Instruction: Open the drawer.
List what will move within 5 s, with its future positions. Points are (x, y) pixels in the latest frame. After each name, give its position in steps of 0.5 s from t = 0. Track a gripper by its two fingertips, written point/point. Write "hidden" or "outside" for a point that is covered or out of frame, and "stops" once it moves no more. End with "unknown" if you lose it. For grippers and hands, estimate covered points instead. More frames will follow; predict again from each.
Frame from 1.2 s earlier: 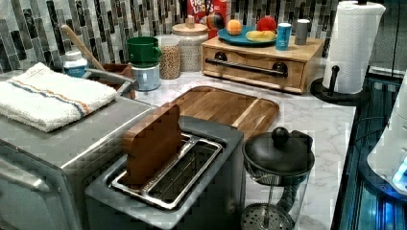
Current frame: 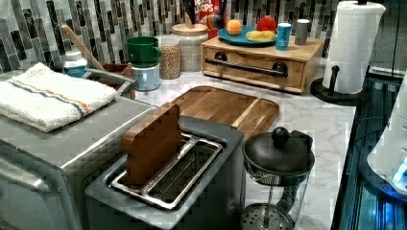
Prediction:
wooden drawer with black handle: (263, 62) (263, 62) (263, 62) (263, 62) (263, 62) (263, 62) (263, 62) (263, 62) (263, 62) (259, 65) (251, 71)
black robot gripper: (193, 24)/(221, 17) (208, 35)/(230, 26) (224, 47)/(239, 35) (223, 48)/(238, 37) (222, 53)/(237, 42) (223, 64)/(238, 53) (229, 74)/(243, 62) (232, 81)/(246, 69) (230, 81)/(246, 69) (220, 84)/(238, 73) (206, 94)/(224, 82)

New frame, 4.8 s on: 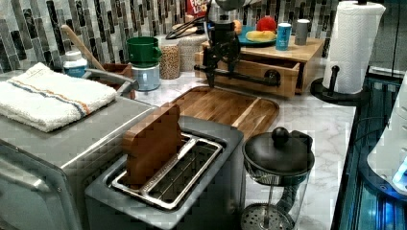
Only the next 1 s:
wooden drawer with black handle: (256, 67) (244, 76) (242, 78)
black robot gripper: (212, 88)/(230, 77) (197, 102)/(215, 89) (195, 103)/(214, 90)

